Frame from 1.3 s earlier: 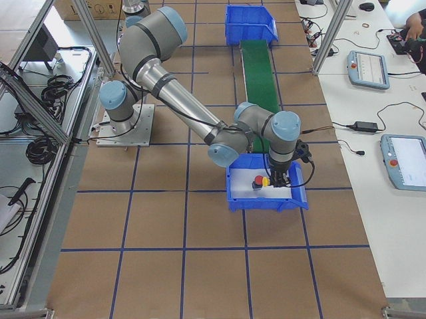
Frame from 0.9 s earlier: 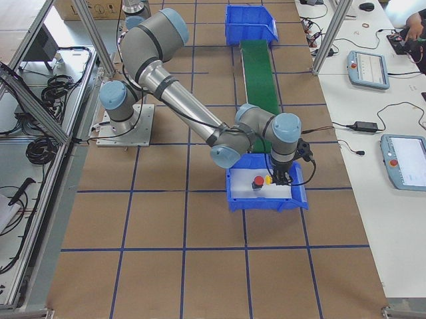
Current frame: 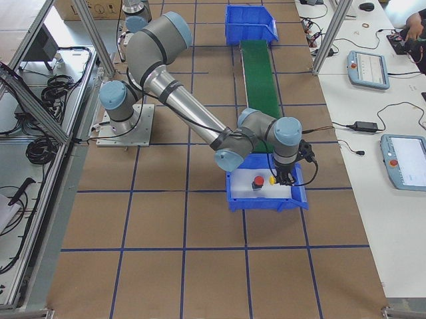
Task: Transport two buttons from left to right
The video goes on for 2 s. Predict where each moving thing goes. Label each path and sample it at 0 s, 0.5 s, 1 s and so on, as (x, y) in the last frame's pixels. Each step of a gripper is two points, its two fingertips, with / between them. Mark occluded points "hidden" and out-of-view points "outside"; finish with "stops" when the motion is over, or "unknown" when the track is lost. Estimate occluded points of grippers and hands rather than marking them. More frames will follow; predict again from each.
yellow push button: (278, 180) (276, 188) (274, 196) stops
robot gripper: (285, 184)/(284, 179) (289, 181)/(287, 176) (293, 178)/(291, 172) (282, 142)/(280, 136) (265, 89)/(264, 84)

